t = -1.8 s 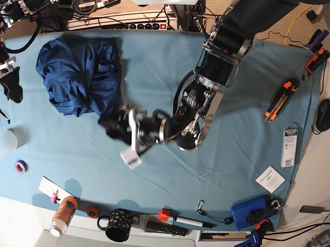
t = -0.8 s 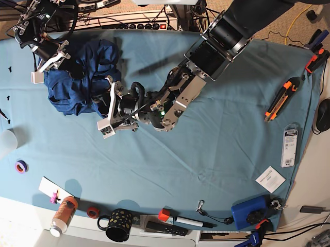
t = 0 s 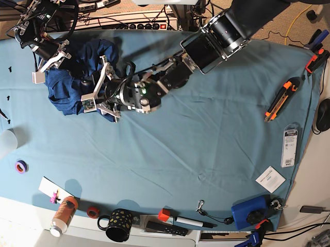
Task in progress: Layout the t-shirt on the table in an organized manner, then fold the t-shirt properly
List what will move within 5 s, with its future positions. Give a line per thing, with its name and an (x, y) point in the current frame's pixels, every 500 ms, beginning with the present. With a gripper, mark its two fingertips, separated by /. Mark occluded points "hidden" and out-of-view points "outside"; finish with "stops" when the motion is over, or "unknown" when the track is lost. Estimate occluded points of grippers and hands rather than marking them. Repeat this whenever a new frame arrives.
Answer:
robot's left gripper: (86, 99)/(83, 85) (85, 116)/(81, 102) (77, 106)/(76, 91) (84, 109)/(84, 94) (89, 110)/(86, 96) (83, 88)/(83, 77) (86, 106)/(85, 105) (90, 106)/(86, 90) (90, 91)/(86, 76) (87, 88)/(85, 80) (84, 99)/(84, 98)
robot's right gripper: (85, 72)/(85, 72) (85, 72)/(85, 72) (85, 72)/(85, 72) (85, 72)/(85, 72) (85, 74)/(84, 74) (85, 72)/(84, 72) (85, 75)/(84, 75) (85, 75)/(84, 75) (85, 75)/(84, 75) (84, 77)/(84, 76) (84, 83)/(83, 83)

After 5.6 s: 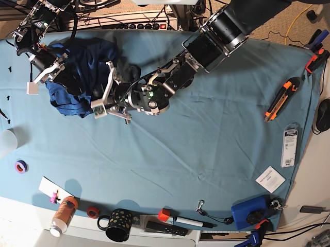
dark blue t-shirt: (82, 77) (83, 77) (84, 78) (85, 78) (85, 78) (85, 78) (85, 78) (85, 78) (86, 79) (89, 82) (89, 82)
robot's left gripper: (96, 98)/(95, 97) (85, 108)/(79, 90) (106, 75)/(105, 73) (104, 65)/(103, 62) (103, 65)/(102, 63) (103, 64)/(102, 62) (110, 66)/(109, 64) stops
robot's right gripper: (83, 90)/(82, 90) (84, 91)/(80, 91) (85, 89)/(82, 89) (112, 96)/(108, 98) (94, 100)/(94, 100) (123, 116)/(123, 116) (91, 105)/(91, 105) (69, 69)/(69, 69) (71, 73)/(70, 73) (96, 87)/(90, 90) (108, 92)/(102, 96)

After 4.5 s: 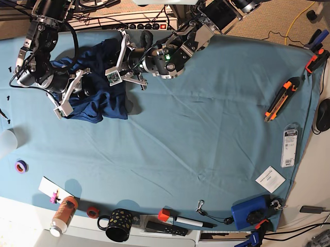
robot's left gripper: (109, 65)/(108, 63) (109, 65)/(108, 63) (108, 64)/(106, 56) (105, 94)/(104, 93) (94, 96)/(94, 96) (105, 98)/(105, 98) (108, 107)/(107, 107) (93, 97)/(93, 97) (102, 111)/(102, 110) (97, 87)/(97, 86) (89, 59)/(89, 59)
robot's right gripper: (96, 86)/(89, 89) (107, 92)/(102, 96) (95, 93)/(90, 96) (33, 86)/(32, 86) (60, 81)/(60, 81) (70, 69)/(70, 69) (57, 59)/(57, 59) (62, 74)/(62, 74) (37, 80)/(37, 80) (56, 96)/(56, 96) (69, 98)/(69, 98)

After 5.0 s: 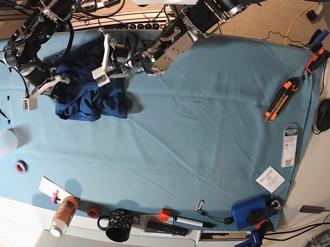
robot's left gripper: (89, 59)/(89, 59) (92, 61)/(92, 60) (93, 59)/(93, 59) (72, 63)/(71, 62) (153, 132)/(153, 132) (222, 129)/(222, 129) (257, 77)/(257, 77) (255, 24)/(254, 24) (265, 7)/(264, 7) (268, 17)/(267, 17) (253, 10)/(253, 10)
robot's right gripper: (69, 98)/(69, 98) (71, 92)/(71, 92) (48, 125)/(48, 125) (46, 143)/(46, 143) (16, 127)/(16, 127) (2, 102)/(2, 102) (26, 65)/(26, 66) (47, 26)/(47, 26) (58, 18)/(58, 17) (106, 5)/(106, 4) (105, 5)/(105, 5)

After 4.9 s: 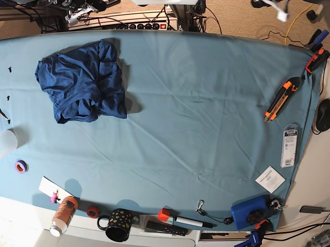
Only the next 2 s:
robot's left gripper: (257, 9)/(257, 9) (236, 16)/(235, 16) (215, 25)/(215, 25) (212, 30)/(211, 29) (206, 32)/(206, 32)
robot's right gripper: (107, 6)/(107, 5) (100, 10)/(100, 10) (111, 5)/(110, 5) (121, 13)/(120, 13) (120, 16)/(120, 16)

